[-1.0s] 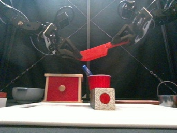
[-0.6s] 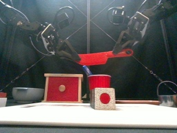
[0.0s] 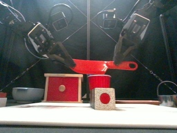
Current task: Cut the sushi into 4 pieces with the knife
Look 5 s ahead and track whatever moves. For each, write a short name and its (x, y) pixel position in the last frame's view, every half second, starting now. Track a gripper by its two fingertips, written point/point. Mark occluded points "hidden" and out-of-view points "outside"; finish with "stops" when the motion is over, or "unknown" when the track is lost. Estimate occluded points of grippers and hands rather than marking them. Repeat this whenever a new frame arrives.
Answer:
red plastic knife: (101, 66) (105, 77) (105, 81) (104, 87) (104, 92) (103, 96) (106, 86) (110, 78) (109, 80) stops
robot's left gripper: (68, 66)/(66, 65) (68, 76)/(67, 76) (66, 84)/(65, 83) (63, 88)/(62, 87) (62, 101)/(61, 101) (66, 97)/(64, 97) (69, 71)/(68, 70) (68, 81)/(67, 80) (67, 83)/(65, 82) stops
robot's right gripper: (115, 61)/(114, 62) (120, 72)/(119, 73) (118, 74)/(117, 75) (118, 77)/(117, 78) (121, 89)/(121, 89) (117, 89)/(117, 89) (121, 65)/(121, 65) (125, 71)/(124, 71) (123, 73)/(123, 73) stops

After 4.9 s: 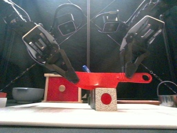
red plastic knife: (109, 80) (109, 79) (108, 86) (107, 93) (106, 97) (107, 82) (110, 73) (115, 78) (116, 93) (116, 97) (113, 92)
robot's left gripper: (67, 83)/(65, 82) (66, 82)/(64, 81) (65, 85)/(63, 84) (63, 101)/(62, 100) (69, 97)/(68, 97) (71, 81)/(69, 81) (68, 78)/(66, 77) (68, 81)/(66, 81) (65, 95)/(62, 95) (65, 104)/(63, 104) (70, 99)/(68, 99)
robot's right gripper: (123, 73)/(122, 73) (124, 73)/(123, 73) (124, 73)/(123, 74) (124, 87)/(123, 88) (118, 88)/(118, 88) (120, 71)/(119, 71) (128, 65)/(127, 65) (132, 70)/(131, 71) (132, 81)/(131, 82) (133, 87)/(132, 88) (125, 87)/(124, 88)

